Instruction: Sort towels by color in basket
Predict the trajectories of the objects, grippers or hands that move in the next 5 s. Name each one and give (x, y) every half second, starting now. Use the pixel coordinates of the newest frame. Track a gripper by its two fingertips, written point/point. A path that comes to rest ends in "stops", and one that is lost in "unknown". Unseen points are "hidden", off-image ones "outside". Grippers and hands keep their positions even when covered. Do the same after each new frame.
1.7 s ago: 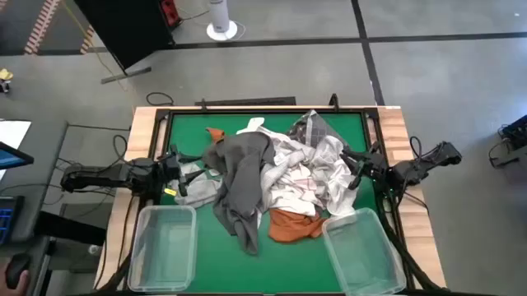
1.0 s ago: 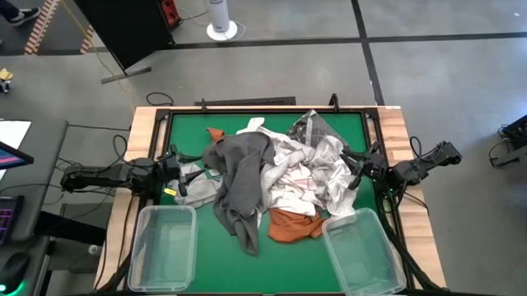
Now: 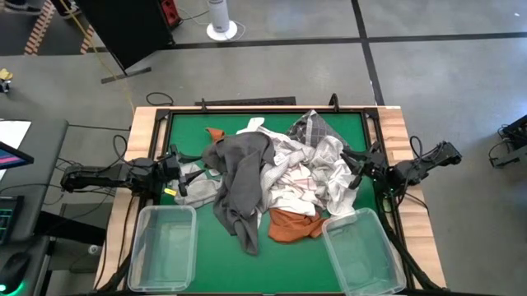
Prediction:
dark gray towel: (240, 183) (240, 183) (240, 183) (240, 183) (240, 183) (240, 184) (244, 183) (248, 175) (241, 156) (243, 153) (242, 151)
robot's left gripper: (202, 159)/(205, 170) (202, 159)/(205, 169) (200, 154)/(204, 164) (213, 142)/(218, 152) (238, 159)/(241, 170) (251, 174)/(251, 182) (253, 176)/(253, 176) (256, 137)/(256, 137) (239, 125)/(239, 125) (246, 125)/(246, 125) (238, 123)/(238, 123)
robot's right gripper: (341, 153)/(343, 149) (341, 153)/(343, 150) (337, 161)/(338, 157) (339, 156)/(341, 151) (328, 166)/(330, 162) (327, 169)/(329, 164) (327, 170)/(328, 165) (319, 172)/(321, 164) (314, 160)/(318, 150) (288, 159)/(292, 146) (267, 160)/(267, 148)

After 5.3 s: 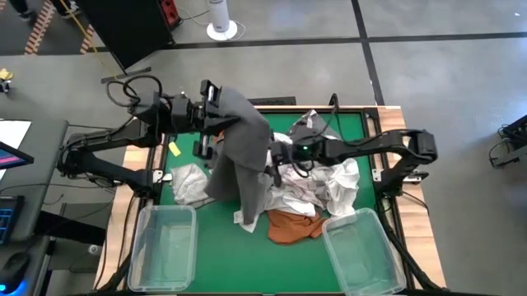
dark gray towel: (240, 150) (250, 160) (260, 169) (273, 175) (285, 172) (304, 168) (330, 196) (375, 198) (365, 242) (354, 248) (353, 248)
robot's left gripper: (239, 117)/(239, 117) (239, 109)/(239, 109) (250, 113)/(250, 113) (253, 129)/(253, 132) (252, 130)/(254, 147) (236, 118)/(240, 140) (238, 130)/(240, 151) (237, 130)/(239, 151) (232, 124)/(237, 144) (222, 120)/(226, 139) (222, 123)/(227, 142)
robot's right gripper: (247, 167)/(245, 153) (235, 170)/(234, 164) (252, 181)/(252, 181) (275, 165)/(274, 164) (291, 159)/(290, 158) (324, 170)/(323, 168) (341, 171)/(340, 169) (385, 195)/(383, 193) (372, 239)/(370, 238) (364, 241)/(364, 240) (363, 246)/(364, 241)

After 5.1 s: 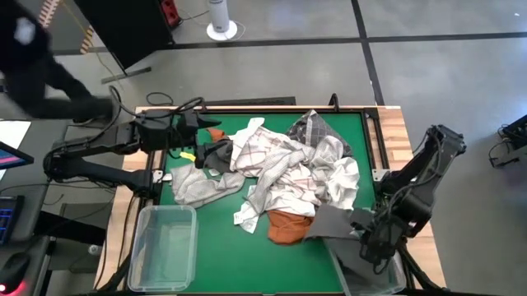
dark gray towel: (352, 247) (352, 247) (352, 247) (352, 247) (352, 247) (355, 248) (365, 254) (365, 254) (360, 255) stops
robot's right gripper: (362, 246)/(364, 240) (359, 255)/(363, 245) (337, 238)/(341, 227) (337, 245)/(339, 233) (339, 243)/(339, 242) (373, 261)/(373, 260) (421, 275)/(422, 274) (392, 263)/(392, 262) (366, 253)/(367, 252) (358, 251)/(358, 250) (351, 249)/(351, 248)

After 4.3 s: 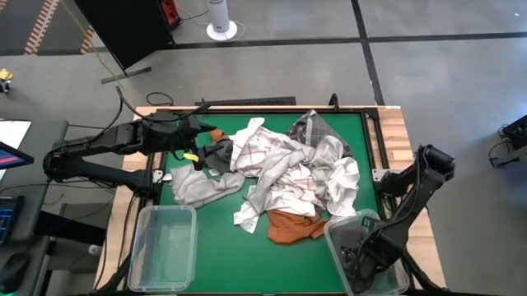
dark gray towel with white tag: (229, 158) (229, 158) (229, 158) (229, 158) (229, 158) (229, 158) (229, 158) (229, 158) (236, 150) (243, 141) (248, 142)
robot's left gripper: (217, 128)/(223, 146) (217, 129)/(223, 146) (216, 130)/(222, 147) (216, 130)/(222, 147) (219, 136)/(224, 154) (223, 148)/(228, 164) (216, 140)/(224, 153) (216, 144)/(222, 155) (226, 145)/(227, 146) (238, 123)/(238, 123) (253, 131)/(253, 131)
robot's right gripper: (361, 251)/(361, 250) (356, 250)/(356, 249) (347, 246)/(348, 242) (357, 246)/(360, 231) (340, 215)/(345, 199) (317, 165)/(324, 150) (301, 150)/(307, 136) (295, 148)/(302, 134) (294, 158)/(300, 143) (294, 158)/(300, 143) (290, 151)/(298, 137)

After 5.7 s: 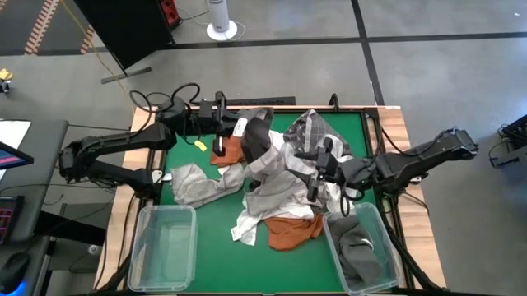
dark gray towel with white tag: (255, 142) (254, 136) (264, 135) (269, 136) (265, 131) (249, 113) (249, 109) (248, 106) (255, 107) (278, 122) (297, 141)
light gray towel: (278, 189) (278, 190) (278, 187) (284, 190) (291, 196) (306, 191) (311, 189) stops
white checked towel: (274, 158) (271, 159) (275, 160) (285, 162) (291, 160) (291, 165) stops
white towel: (273, 208) (271, 208) (270, 207) (266, 205) (257, 199) (243, 193) (240, 190) (240, 187) (242, 185) stops
rust orange towel: (293, 229) (292, 229) (291, 229) (291, 229) (283, 223) (268, 217) (263, 215) stops
robot's left gripper: (250, 120)/(250, 121) (245, 108)/(245, 109) (268, 109)/(268, 109) (272, 105)/(272, 105) (263, 89)/(263, 89) (235, 51)/(235, 52) (236, 49)/(236, 50) (239, 54)/(239, 54) (245, 56)/(245, 65) (240, 68)/(243, 88) (241, 93)/(242, 111)
robot's right gripper: (288, 169)/(294, 153) (284, 172)/(291, 157) (292, 174)/(299, 158) (301, 177)/(308, 161) (296, 175)/(304, 159) (291, 155)/(300, 139) (259, 143)/(268, 128) (237, 128)/(245, 115) (254, 128)/(255, 127) (292, 126)/(292, 125) (320, 143)/(321, 142)

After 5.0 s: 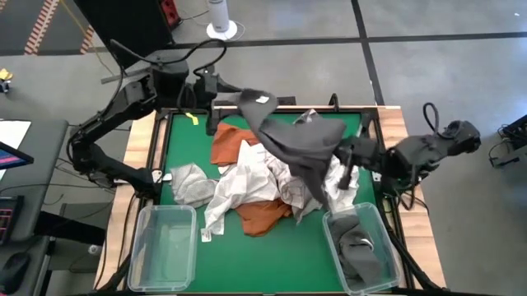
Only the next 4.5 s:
dark gray towel with white tag: (297, 141) (342, 210) (352, 215) (346, 231) (339, 236) stops
robot's left gripper: (241, 93)/(242, 111) (239, 103)/(239, 120) (240, 107)/(240, 125) (239, 107)/(239, 123) (237, 107)/(238, 123) (237, 108)/(238, 124) (237, 109)/(238, 125) stops
robot's right gripper: (320, 143)/(321, 142) (353, 178)/(353, 176) (376, 201)/(375, 200) (363, 227)/(363, 226) (356, 253)/(356, 252) (348, 257)/(349, 254) (363, 257)/(369, 246) (361, 243)/(368, 232) (322, 238)/(324, 224) (309, 238)/(309, 224)

